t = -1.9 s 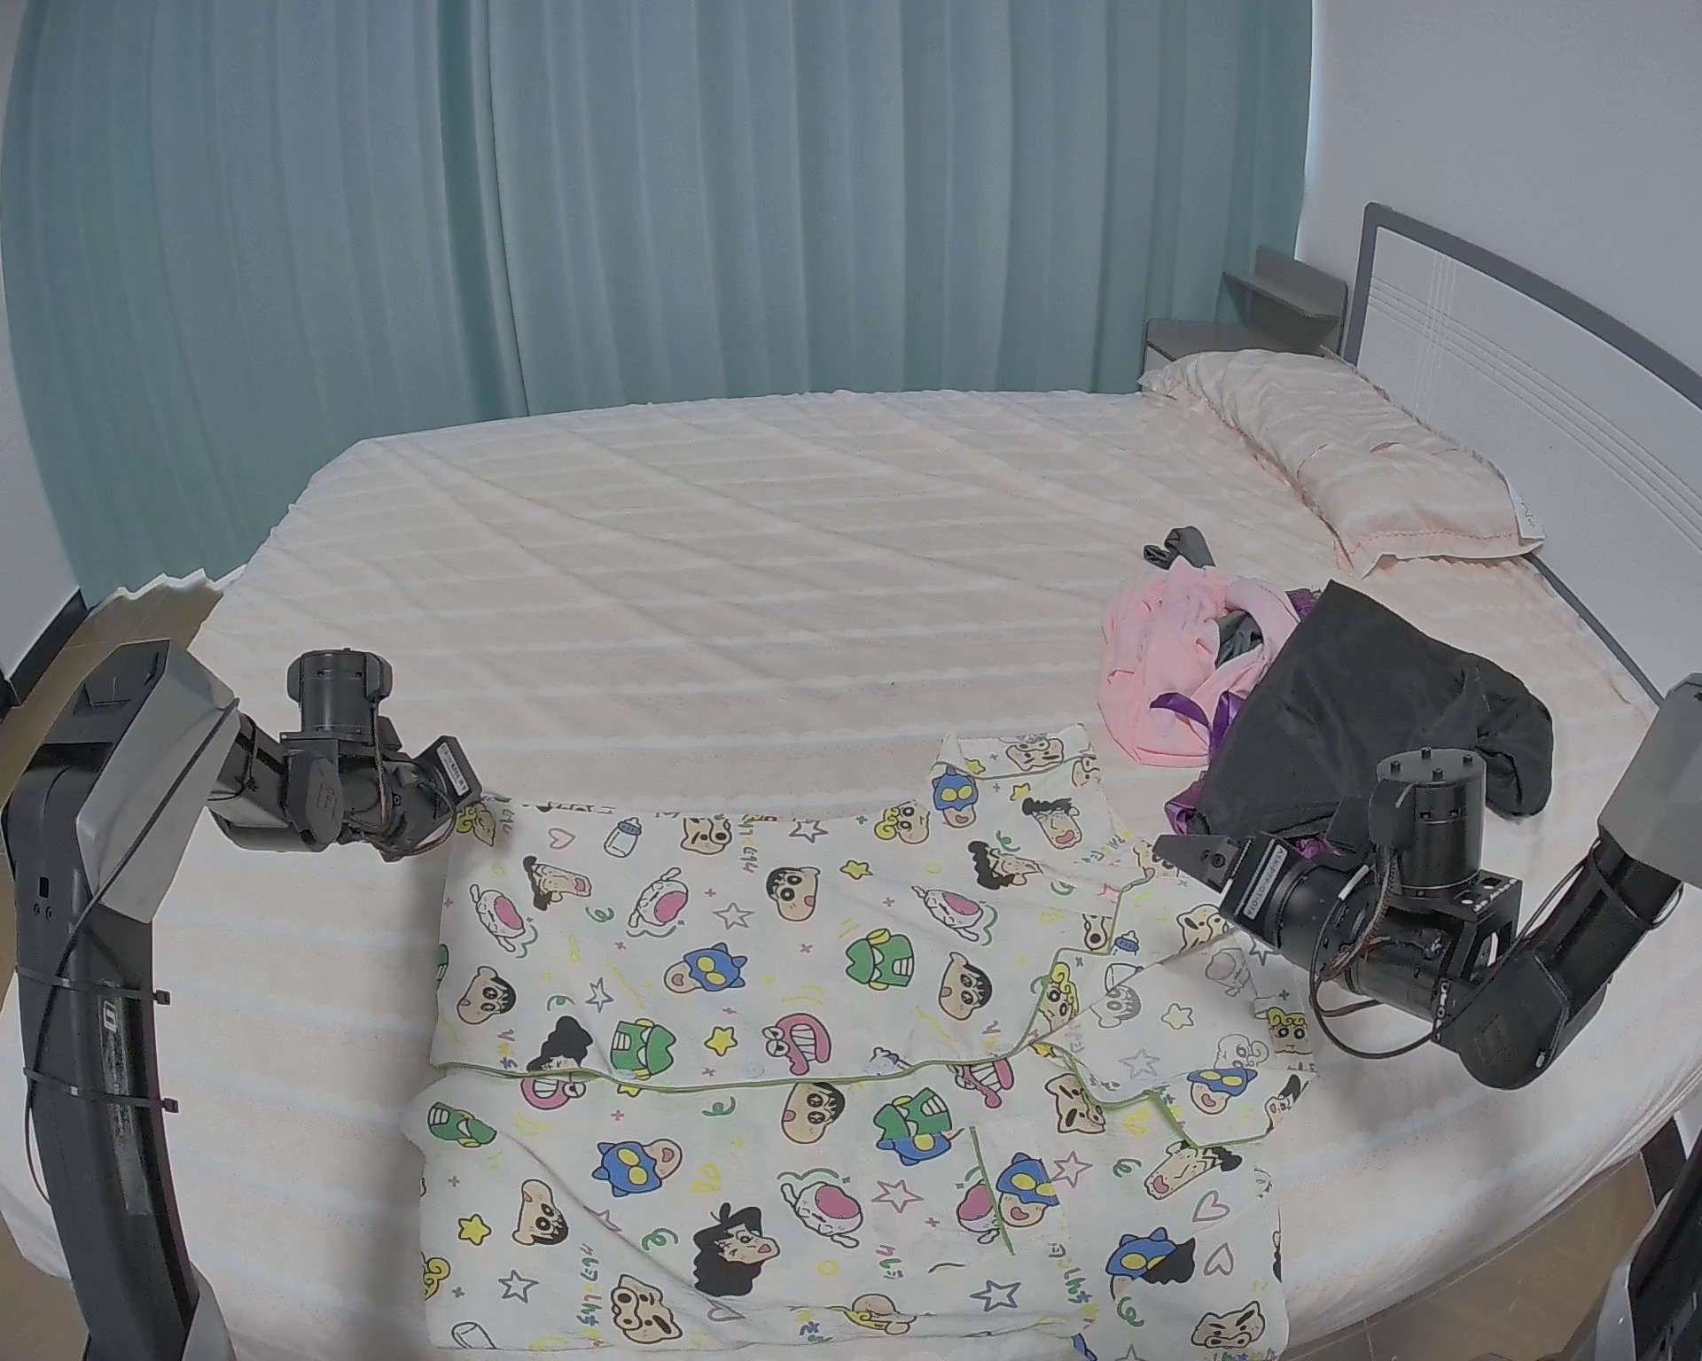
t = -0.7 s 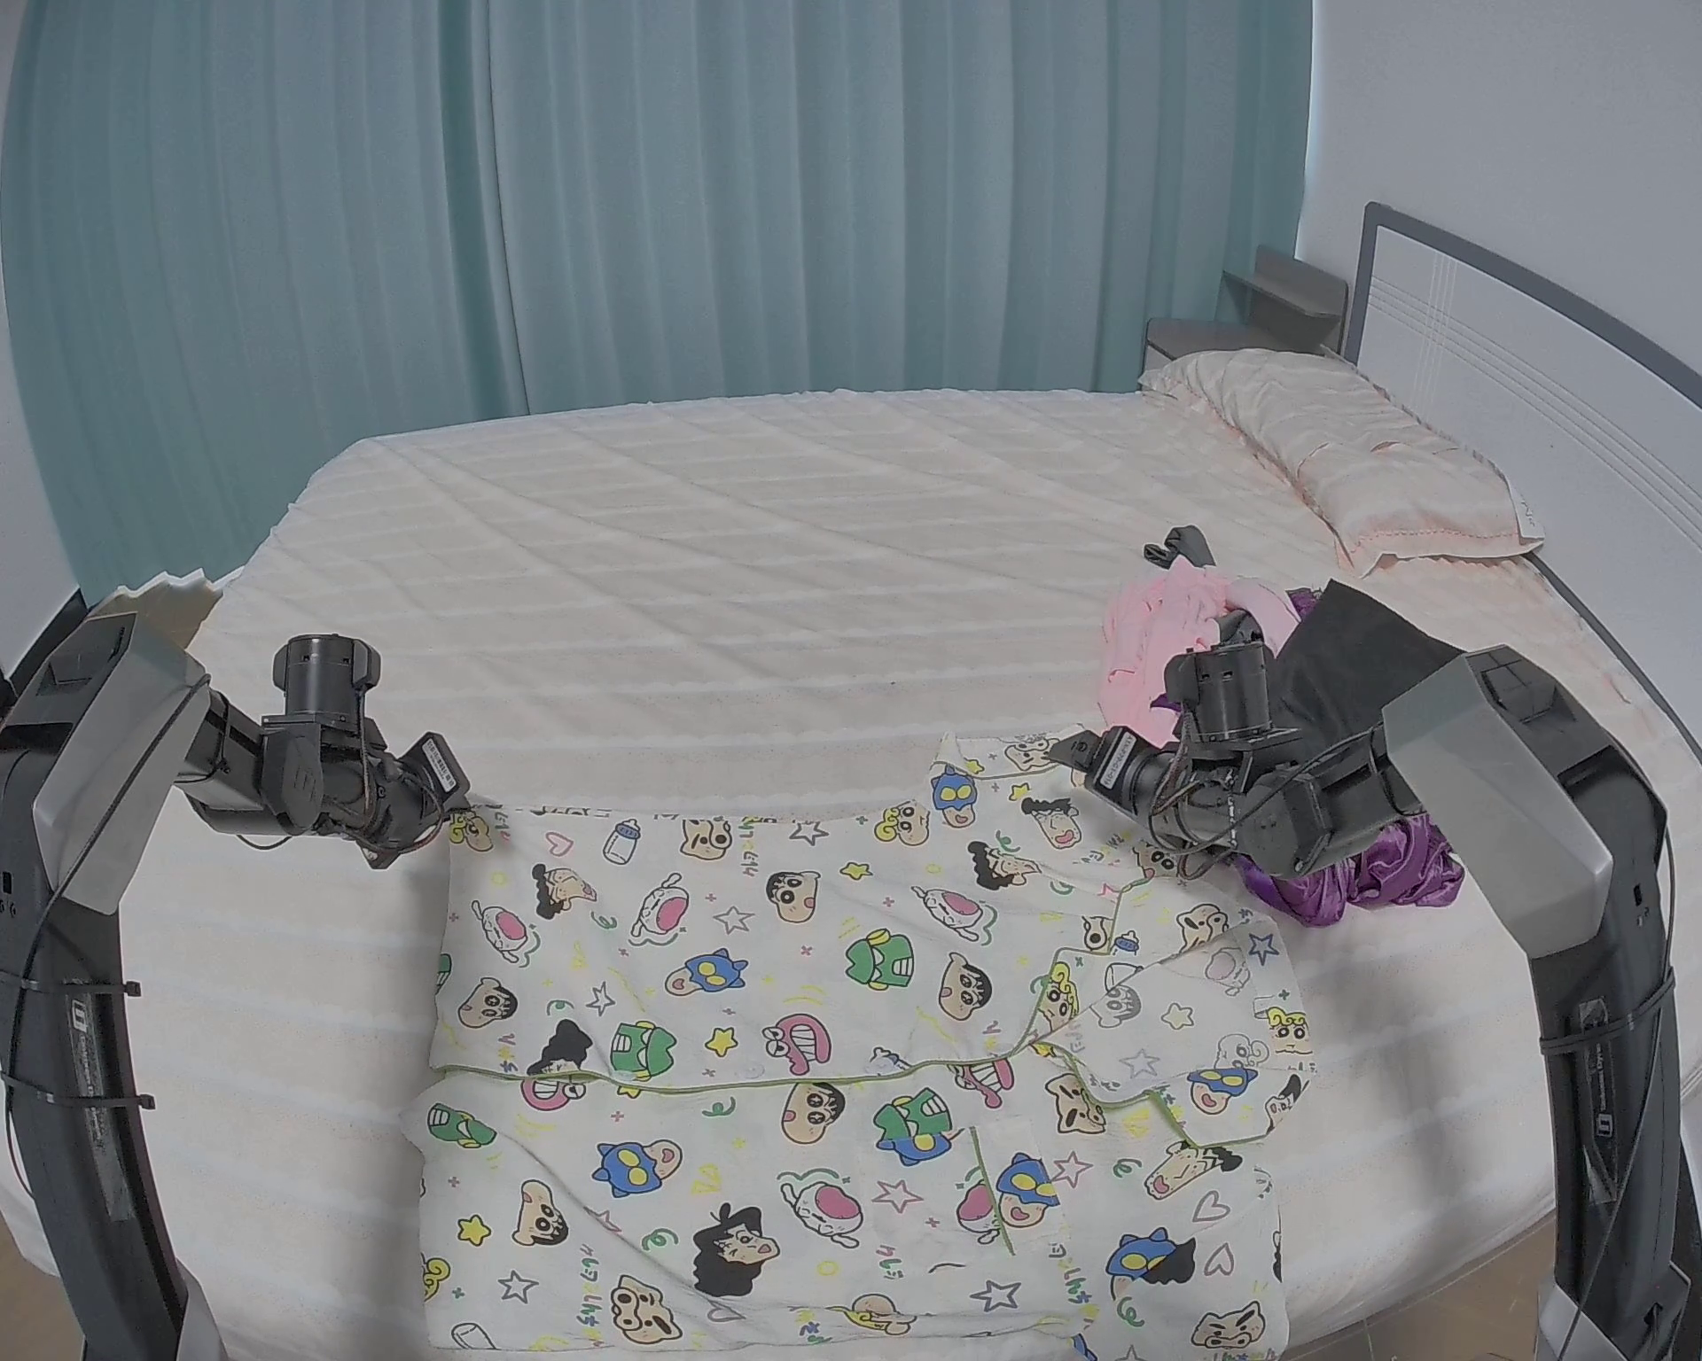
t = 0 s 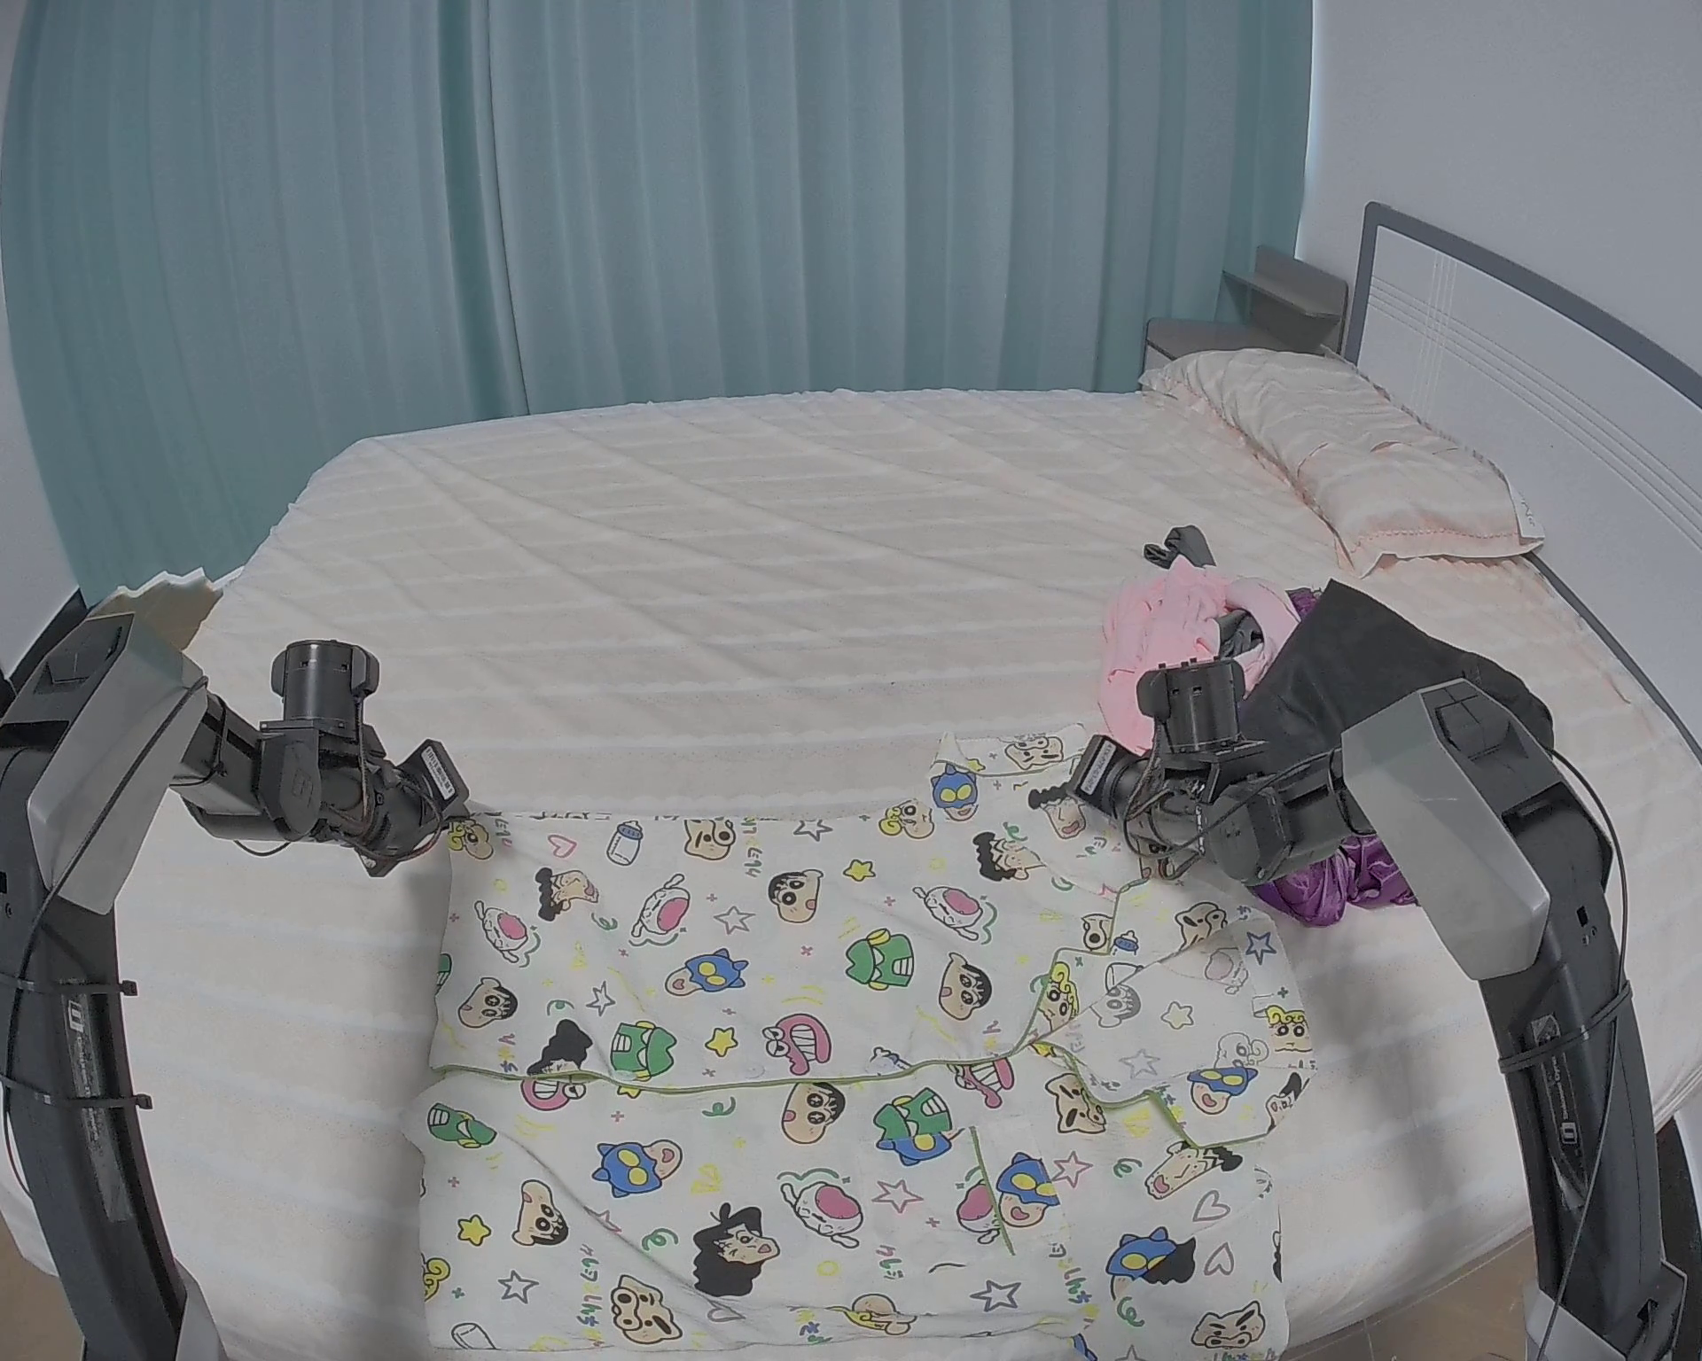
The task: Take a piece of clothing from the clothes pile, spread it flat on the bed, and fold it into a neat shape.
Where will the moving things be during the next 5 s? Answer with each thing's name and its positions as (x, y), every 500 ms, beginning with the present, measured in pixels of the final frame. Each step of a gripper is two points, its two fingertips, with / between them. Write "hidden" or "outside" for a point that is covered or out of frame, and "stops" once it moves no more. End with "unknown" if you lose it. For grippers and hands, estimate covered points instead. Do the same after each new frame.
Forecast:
robot's left gripper: (460, 819)/(463, 816) (461, 810)/(464, 808) (446, 827)/(487, 791) (406, 840)/(478, 772) (388, 959)/(466, 895) (410, 1026)/(495, 976) (448, 1030)/(477, 1015) (440, 1035)/(444, 1032) (419, 1049)/(447, 1036) (361, 1081)/(448, 1030) (351, 1123)/(429, 1055)
robot's right gripper: (1090, 785)/(1094, 787) (1107, 735)/(1111, 737) (1093, 735)/(1139, 766) (1107, 752)/(1192, 806) (1172, 821)/(1261, 878) (1188, 864)/(1273, 925) (1188, 868)/(1273, 929) (1190, 877)/(1275, 938) (1198, 876)/(1281, 937) (1212, 912)/(1296, 969) (1234, 997)/(1322, 1038)

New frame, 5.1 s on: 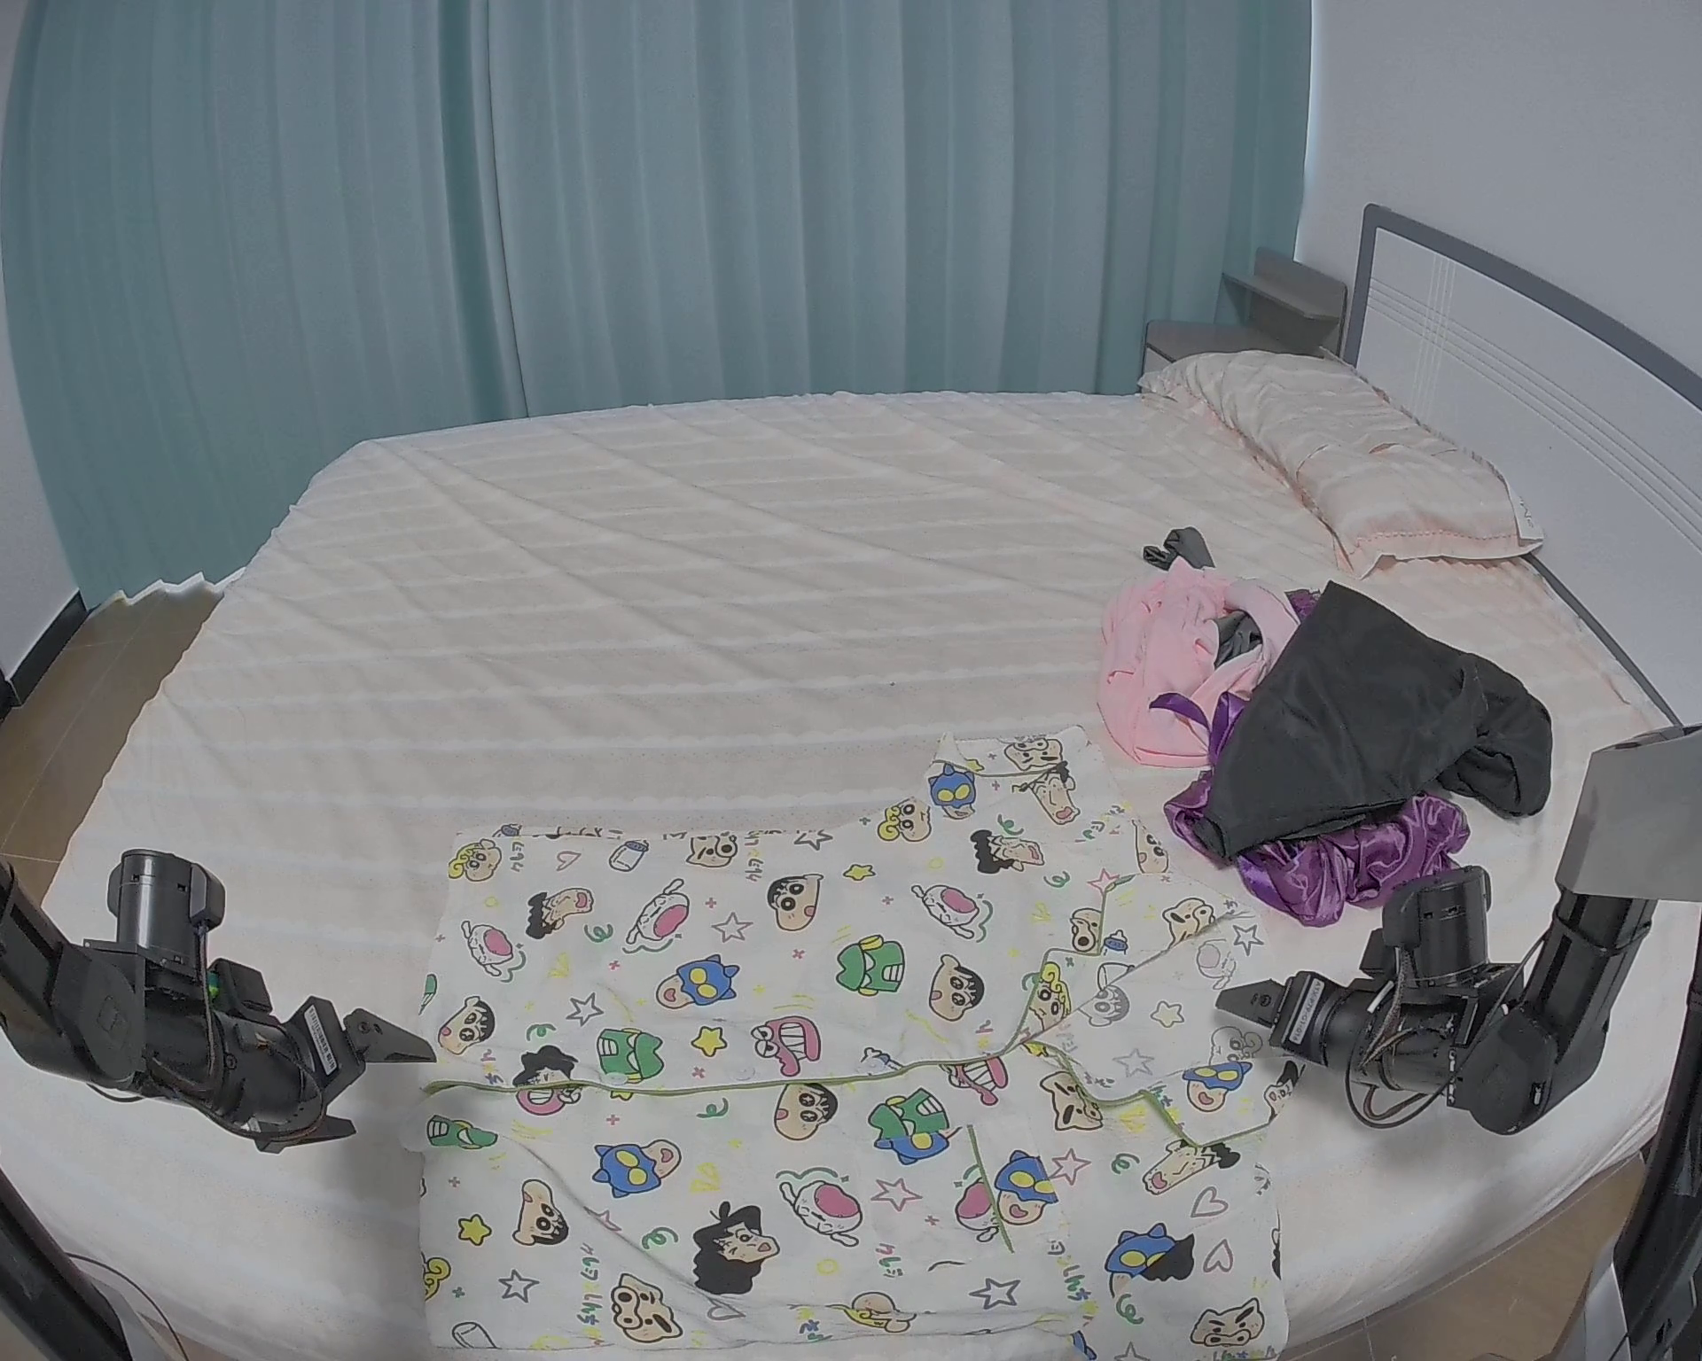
cartoon-print pajama shirt: (854, 1085) (857, 1085) (861, 1085) (864, 1067) (869, 1037) (872, 989) stops
robot's left gripper: (353, 1126)/(430, 1057) (355, 1133)/(432, 1065) (364, 1150)/(443, 1084) (365, 1173)/(445, 1106) (377, 1246)/(456, 1178) (390, 1250)/(465, 1175) (425, 1231)/(503, 1152) (432, 1223)/(520, 1155) (458, 1222)/(550, 1157) (484, 1208)/(488, 1205) (459, 1215)/(463, 1212)
robot's right gripper: (1225, 998)/(1311, 1038) (1273, 1018)/(1277, 1020) (1300, 989)/(1306, 993) (1292, 960)/(1363, 1021) (1285, 1014)/(1350, 1082) (1271, 1033)/(1337, 1098) (1267, 1037)/(1333, 1102) (1260, 1048)/(1329, 1111) (1259, 1051)/(1328, 1113) (1253, 1059)/(1324, 1120) (1226, 1069)/(1304, 1122)

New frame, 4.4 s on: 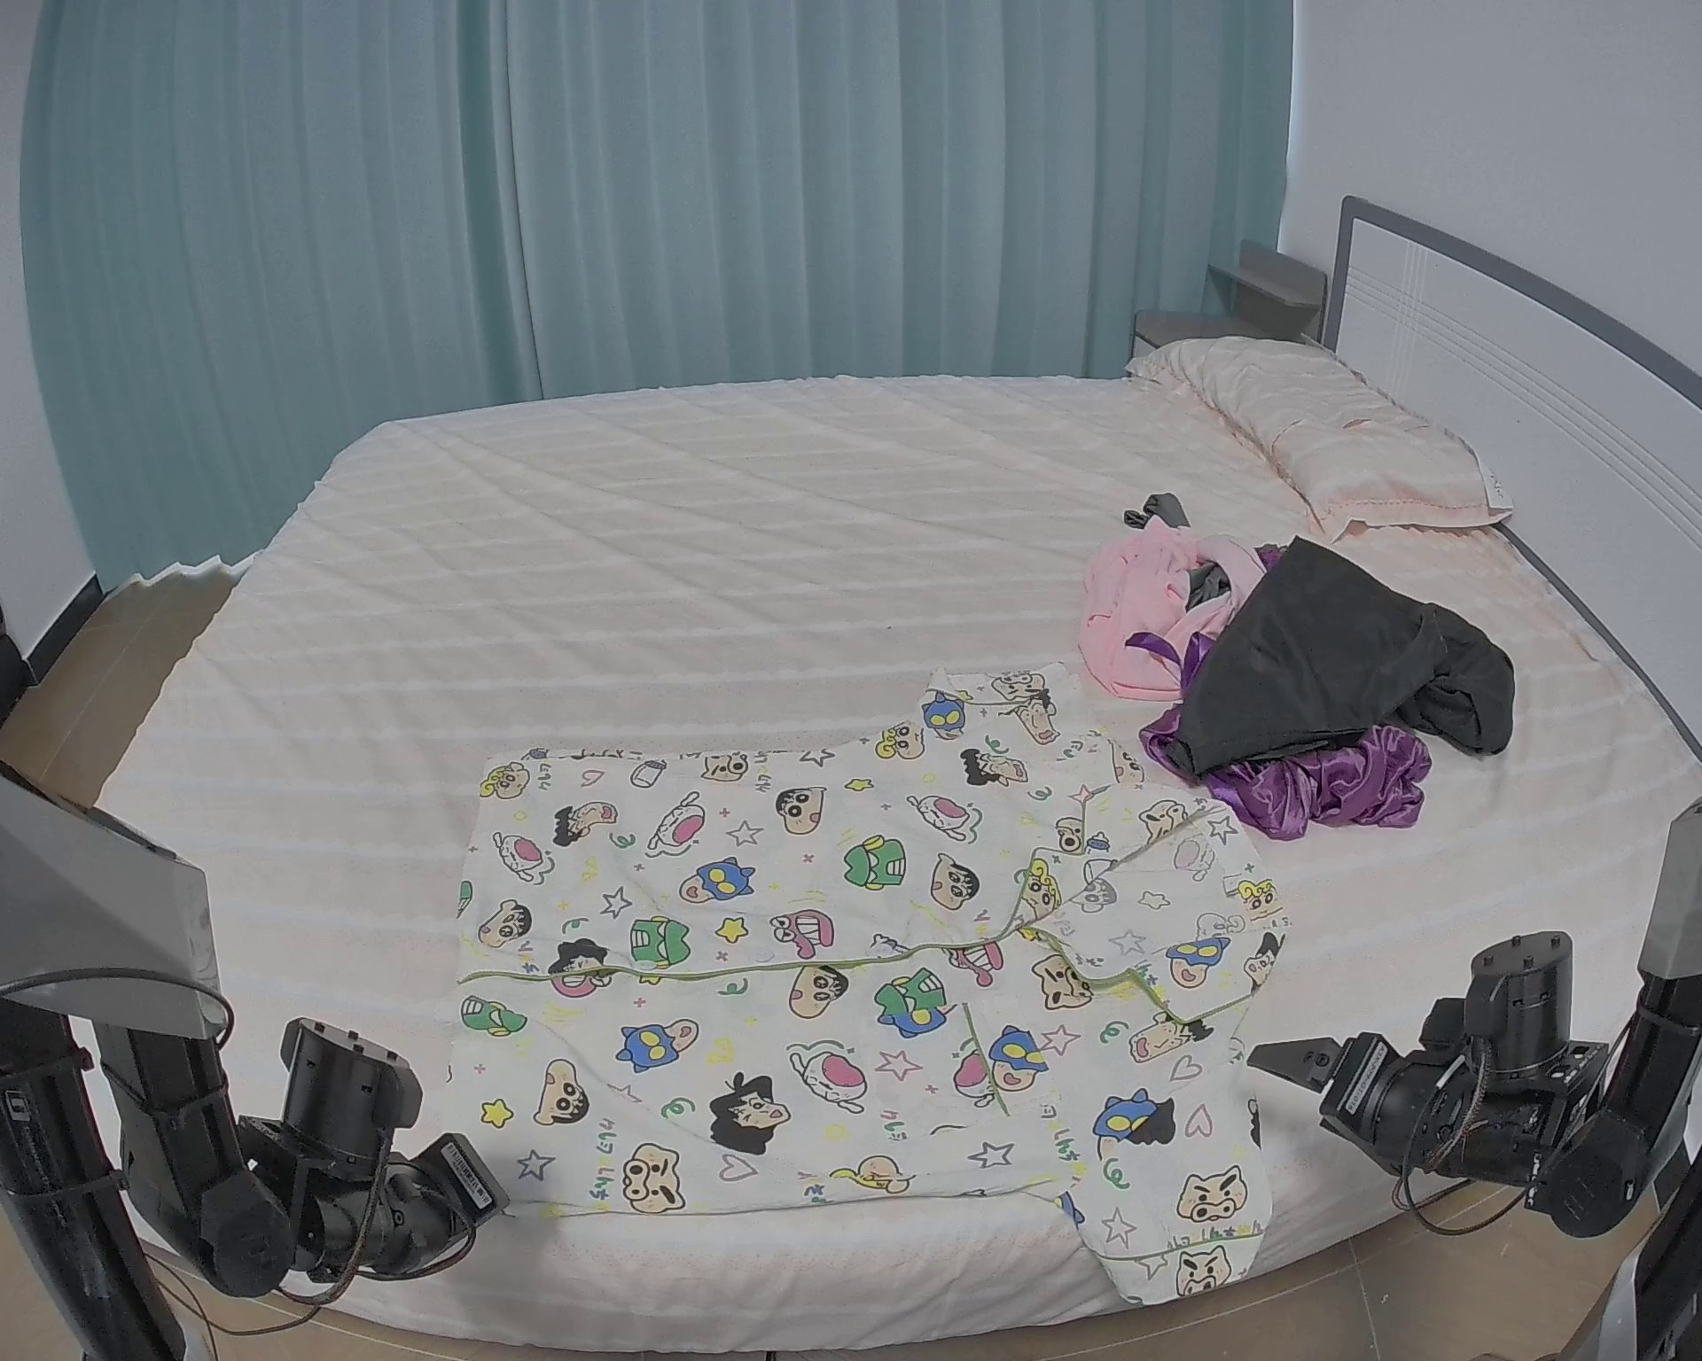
robot's left gripper: (487, 1203)/(496, 1197) (462, 1205)/(466, 1201) (477, 1265)/(482, 1262) (479, 1261)/(484, 1258) (473, 1208)/(478, 1205) stops
robot's right gripper: (1256, 1055)/(1326, 1116) (1233, 1074)/(1310, 1129) (1188, 1073)/(1271, 1112) (1180, 1069)/(1210, 1082) (1200, 996)/(1204, 998) (1181, 963)/(1254, 1009) (1257, 990)/(1327, 1041) (1261, 1025)/(1345, 1066) (1207, 1123)/(1299, 1151) (1190, 1153)/(1289, 1156) (1170, 1161)/(1267, 1159)

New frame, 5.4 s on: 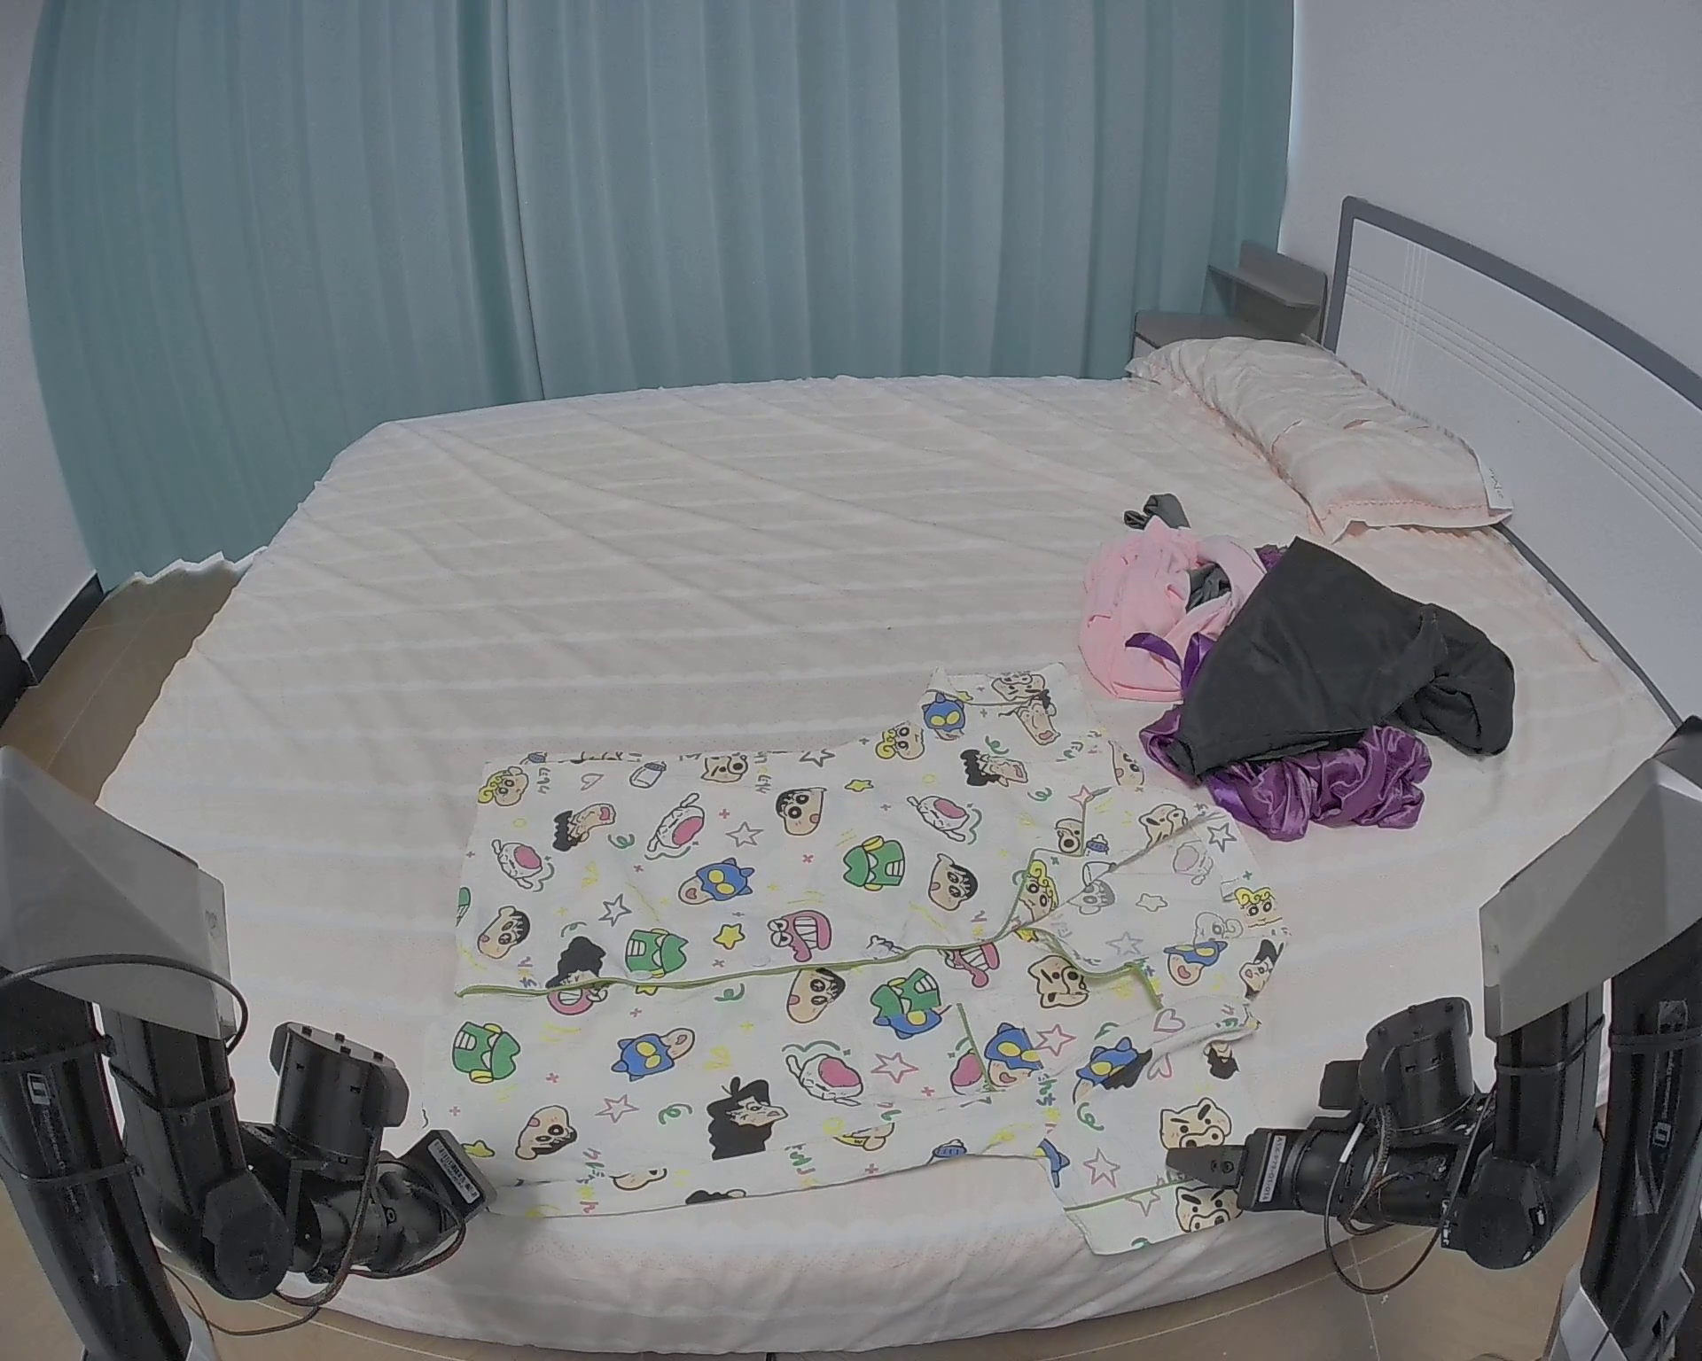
robot's left gripper: (475, 1199)/(479, 1195) (474, 1199)/(479, 1195) (473, 1195)/(477, 1191) (453, 1181)/(457, 1177) (458, 1187)/(462, 1183) (463, 1191)/(467, 1186) (459, 1198)/(463, 1194) (455, 1206)/(459, 1202) (445, 1211)/(450, 1207) (445, 1239)/(450, 1236) (456, 1151)/(461, 1147)
robot's right gripper: (1175, 1166)/(1267, 1168) (1229, 1178)/(1232, 1178) (1239, 1203)/(1241, 1203) (1258, 1230)/(1261, 1230) (1261, 1237)/(1265, 1236) (1258, 1247)/(1261, 1247) (1268, 1259)/(1271, 1258) (1262, 1273)/(1265, 1272) (1268, 1285)/(1271, 1284) (1278, 1315)/(1281, 1314) (1285, 1230)/(1287, 1230)

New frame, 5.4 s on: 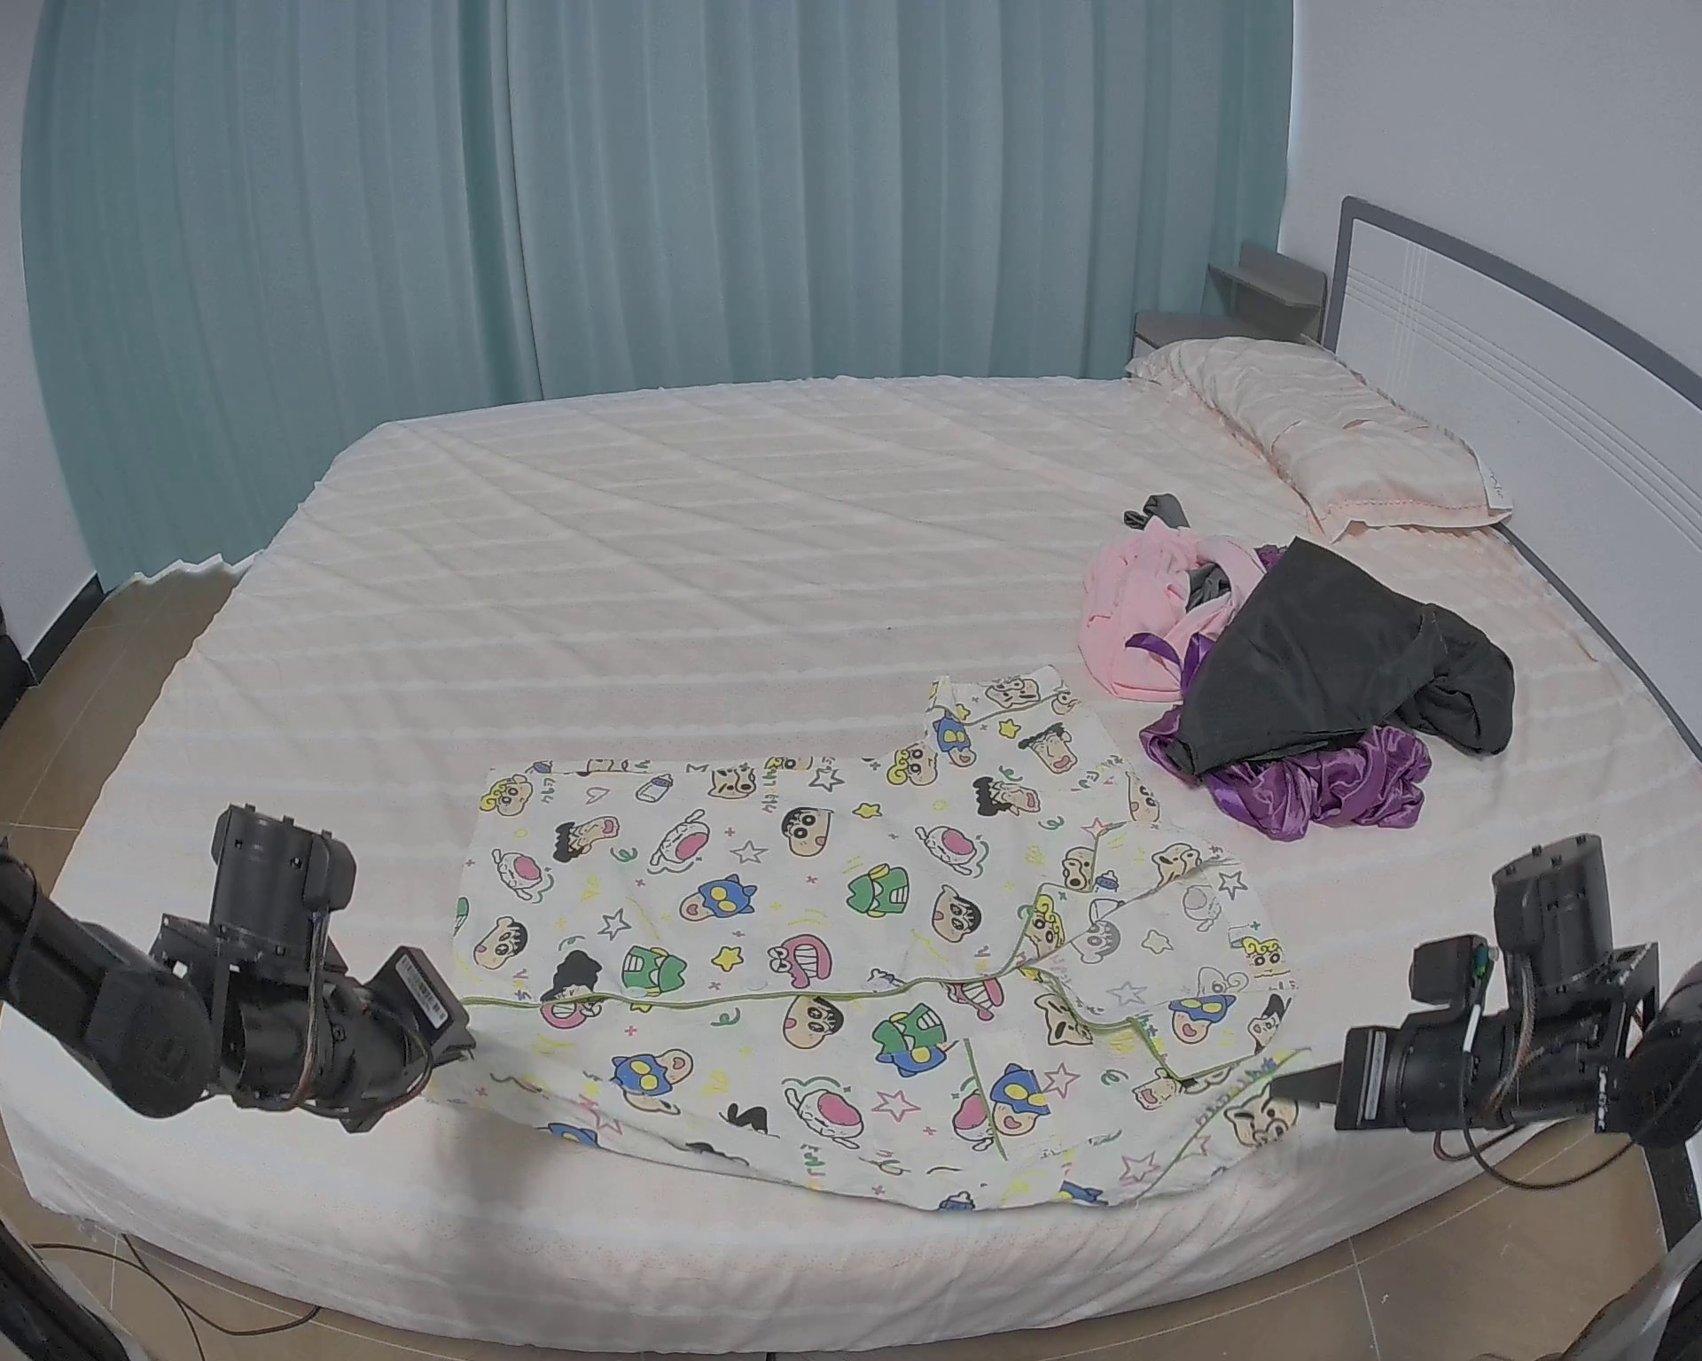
cartoon-print pajama shirt: (878, 962) (862, 928) stops
robot's left gripper: (463, 1051)/(468, 1046) (483, 969)/(487, 964) (496, 927)/(499, 921) (496, 938)/(501, 930) (443, 991)/(496, 883) (401, 1001)/(443, 875) (403, 998)/(443, 870) (399, 1004)/(439, 876) (401, 1013)/(442, 886) (407, 1025)/(449, 898) (416, 1031)/(458, 906)
robot's right gripper: (1276, 1089)/(1279, 1089) (1223, 934)/(1226, 935) (1181, 871)/(1183, 873) (1172, 853)/(1176, 856) (1161, 818)/(1227, 896) (1177, 847)/(1236, 943) (1127, 829)/(1186, 917) (1167, 895)/(1170, 899) (1177, 909)/(1180, 912) (1202, 977)/(1206, 980) (1176, 1020)/(1248, 1058)

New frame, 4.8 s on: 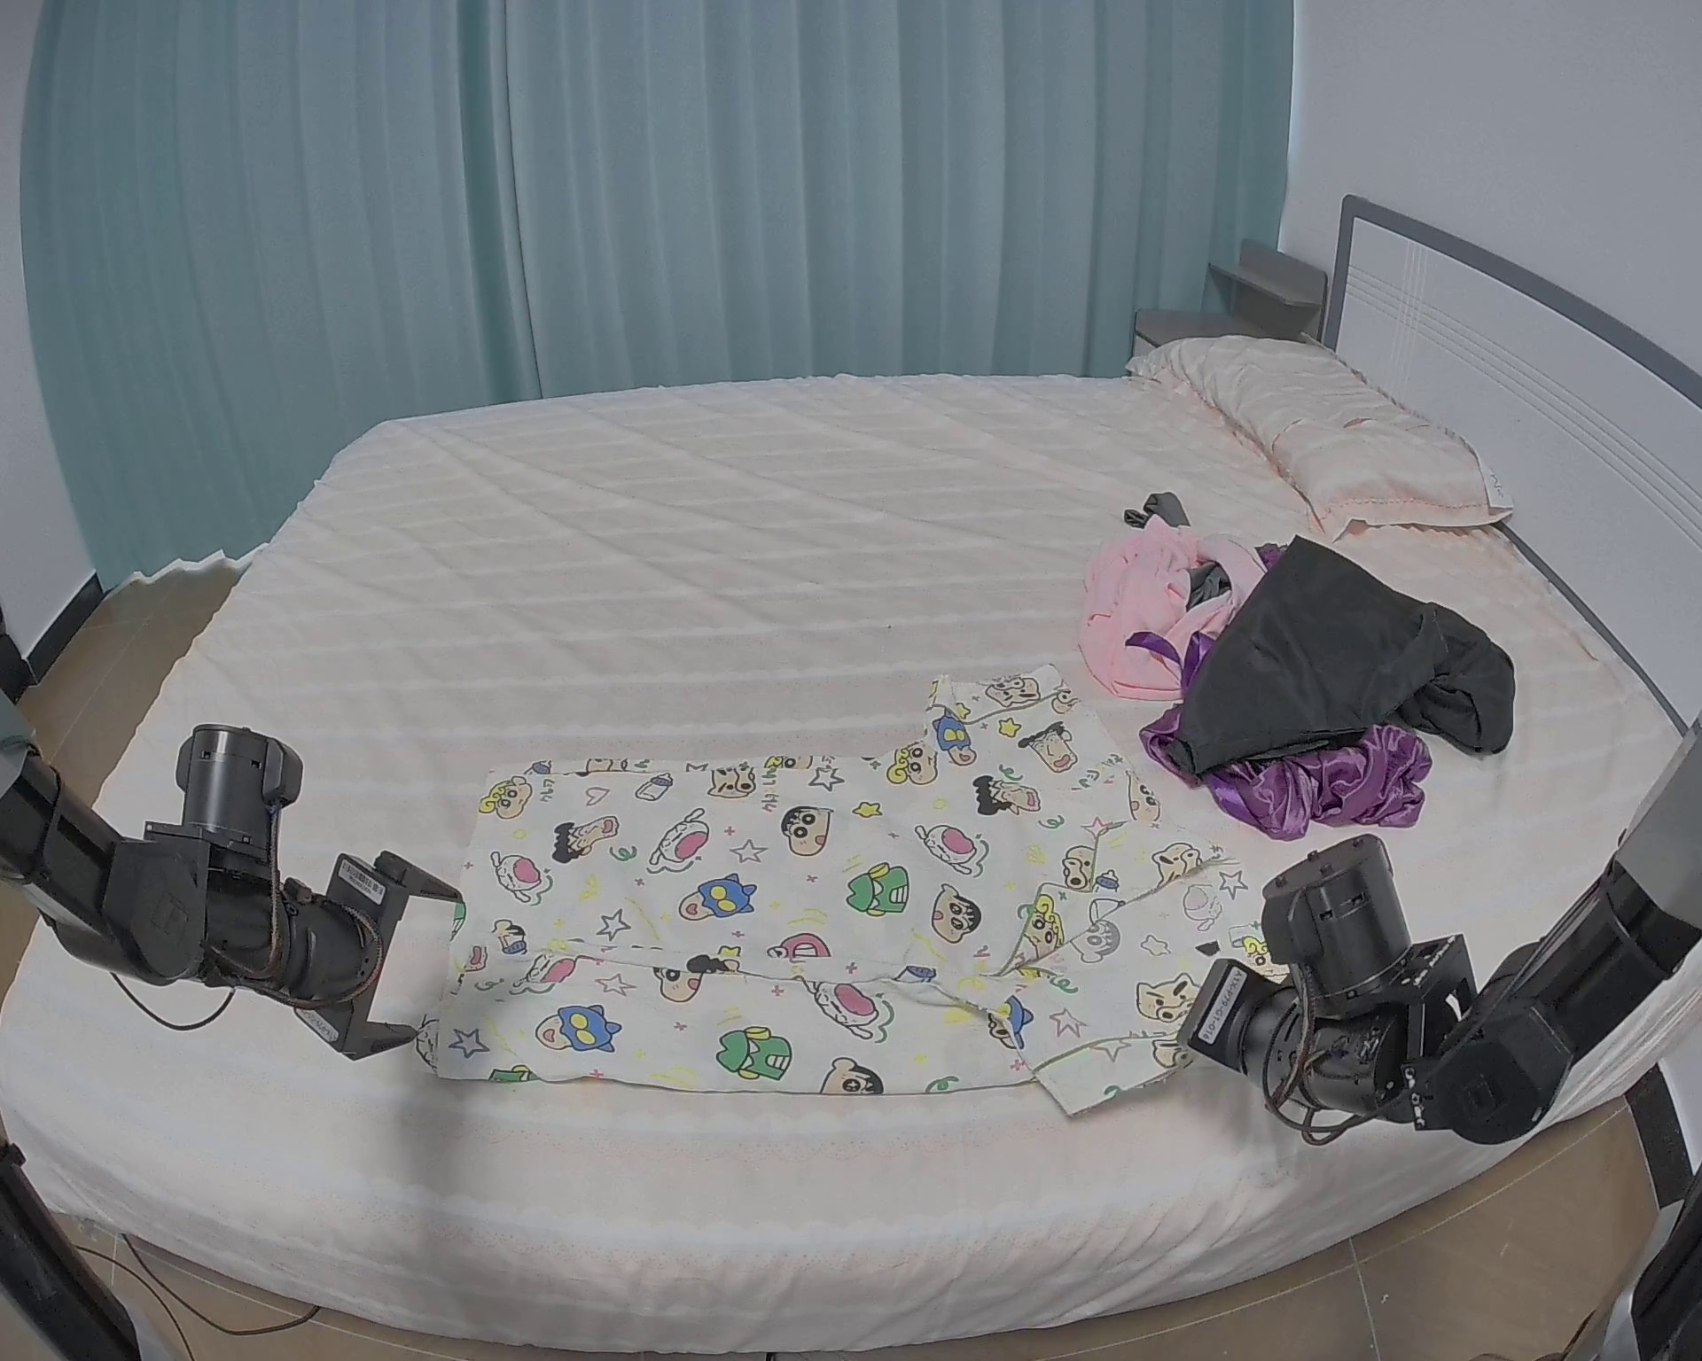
robot's left gripper: (414, 1027)/(456, 901) (424, 1037)/(469, 912) (439, 1033)/(492, 914) (411, 1002)/(501, 935) (411, 1003)/(511, 963) (460, 1020)/(471, 1016) (439, 1062)/(444, 1060) (386, 1064)/(480, 1034) (413, 981)/(506, 938) (454, 989)/(540, 951) (480, 985)/(513, 970)
robot's right gripper: (1200, 1019)/(1207, 1023) (1162, 986)/(1269, 1048) (1128, 938)/(1216, 1012) (1165, 935)/(1240, 1011) (1166, 959)/(1241, 1033) (1165, 959)/(1240, 1032) (1165, 959)/(1240, 1032) (1169, 956)/(1244, 1030) (1171, 955)/(1246, 1029) (1172, 954)/(1247, 1029) (1186, 945)/(1259, 1019)

